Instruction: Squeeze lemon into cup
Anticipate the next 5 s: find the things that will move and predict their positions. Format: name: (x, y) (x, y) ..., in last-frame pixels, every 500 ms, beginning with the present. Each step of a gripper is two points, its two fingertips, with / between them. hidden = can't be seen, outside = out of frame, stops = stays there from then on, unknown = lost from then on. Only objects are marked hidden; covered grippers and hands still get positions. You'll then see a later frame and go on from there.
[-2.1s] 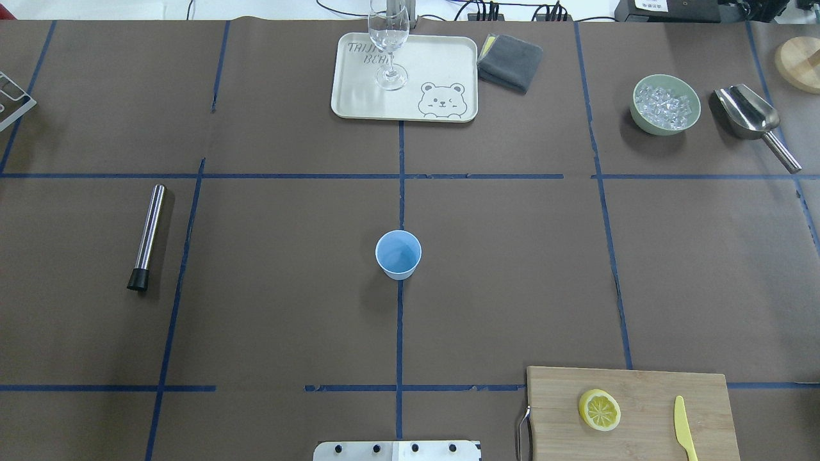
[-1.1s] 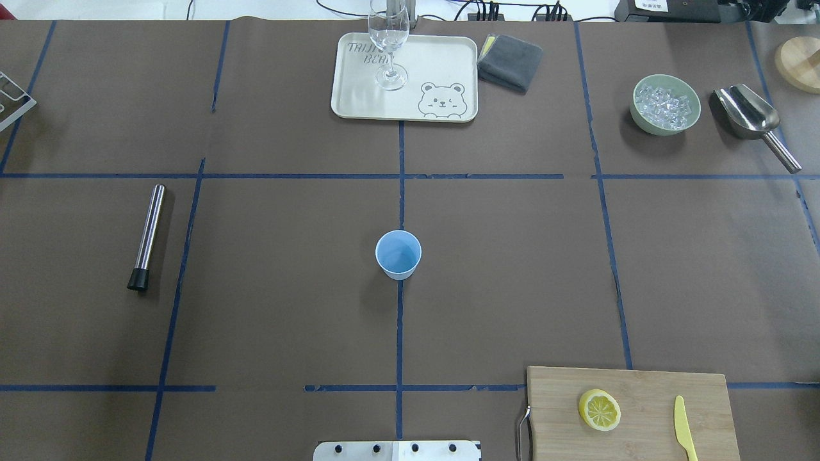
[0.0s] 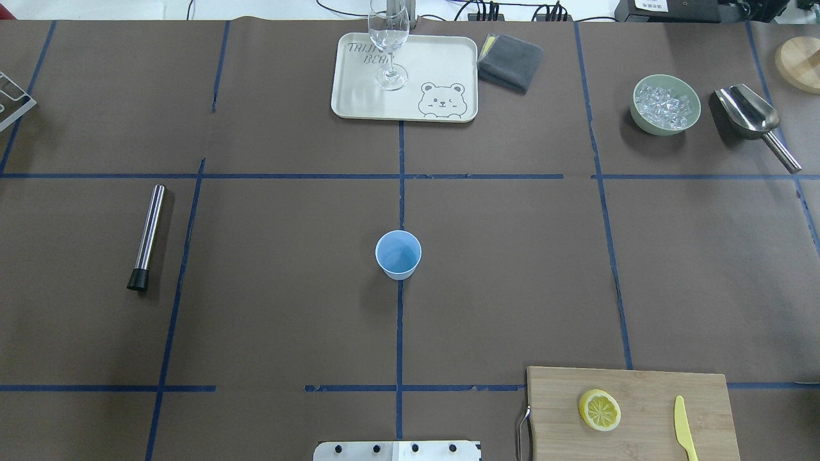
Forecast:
lemon slice: (600, 410) (600, 410) (600, 410) (600, 410) (600, 410) (600, 410) (600, 410) (599, 409) (596, 403) (594, 392) (593, 373)
robot's right gripper: outside (669, 245)/(714, 234) (593, 323)/(642, 321) (573, 376)/(623, 374) (570, 400)/(621, 395) (571, 406)/(621, 400) (573, 410)/(617, 404) (576, 409)/(612, 404) (574, 405)/(608, 401) (574, 396)/(609, 392) (568, 372)/(605, 372)

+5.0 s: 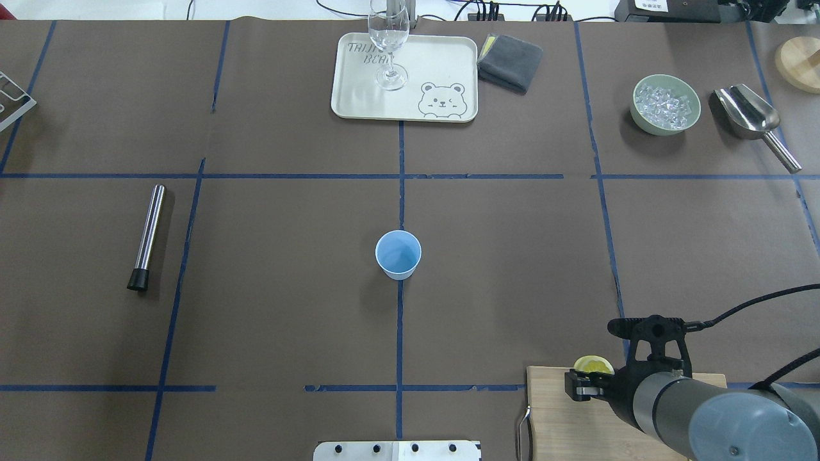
lemon slice: (593, 373) hidden hidden hidden (398, 238) (397, 245) (398, 258) stops
robot's right gripper: (570, 374)/(607, 373) (517, 338)/(556, 340) (444, 268)/(483, 271) (382, 227)/(418, 231) (376, 234)/(411, 237) (377, 240)/(412, 243) (378, 242)/(422, 245) (372, 241)/(424, 244) (420, 208)/(473, 202) (527, 139)/(579, 129) (664, 132)/(714, 118)

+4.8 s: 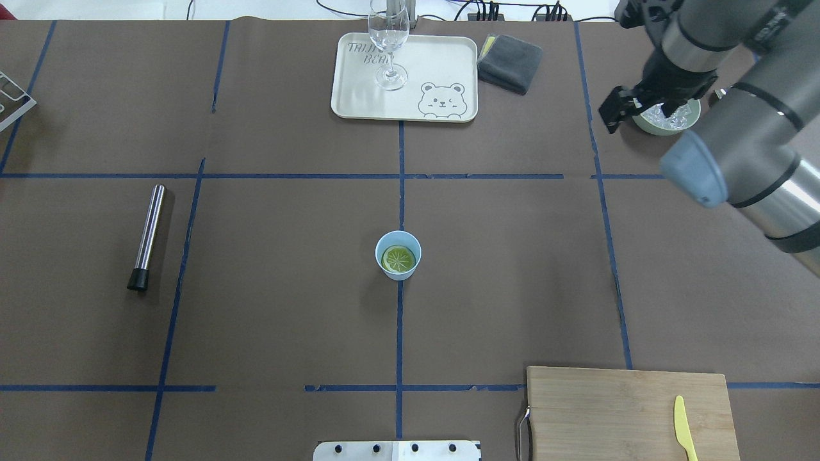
steel muddler with black tip: (147, 238) (147, 238) (147, 238) (147, 238) (147, 238) (147, 238) (147, 238) (149, 211) (151, 182) (158, 153) (194, 128)
robot's left gripper: outside outside/(14, 119) (55, 135)/(94, 148) (99, 172)/(139, 179) (132, 193)/(167, 198) (140, 198)/(169, 203) (148, 203)/(172, 207) (157, 206)/(169, 209) (166, 187)/(178, 191) (183, 114)/(194, 124) (213, 73)/(223, 86)
robot's right gripper: (610, 129)/(661, 115) (781, 155)/outside outside outside stops

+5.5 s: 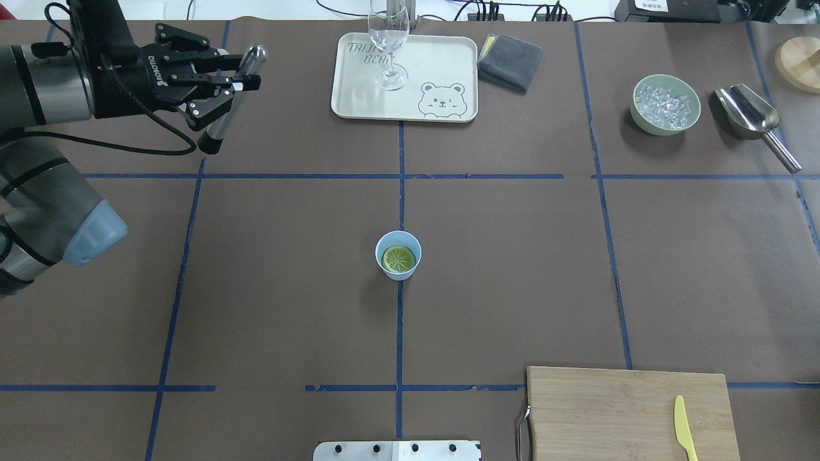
steel muddler with black tip: (232, 101) (309, 152) (383, 194) (405, 207) (408, 218) (406, 229) (405, 213) (385, 182) (372, 160) (319, 157) (252, 174)
robot's left gripper: (253, 63)/(260, 80) (306, 111)/(312, 130) (395, 162)/(403, 179) (417, 173)/(426, 188) (415, 186)/(423, 201) (415, 201)/(424, 216) (416, 186)/(425, 201) (389, 144)/(399, 159) (381, 119)/(392, 131) (341, 121)/(353, 130) (254, 127)/(267, 134)

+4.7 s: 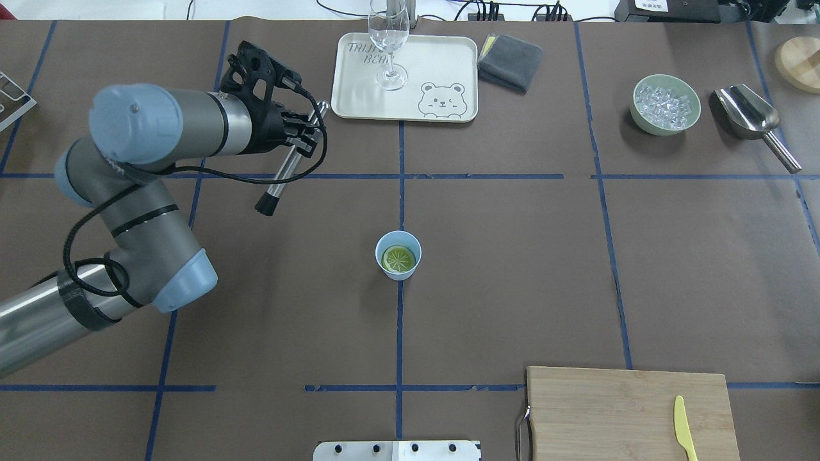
steel muddler with black tip: (292, 159) (226, 185) (159, 210) (130, 227) (135, 235) (141, 242) stops
robot's left gripper: (309, 122)/(321, 130) (220, 133)/(234, 139) (149, 175)/(164, 178) (130, 194)/(146, 196) (131, 200)/(147, 202) (142, 208)/(162, 211) (129, 195)/(178, 205) (34, 110)/(86, 134) outside outside outside

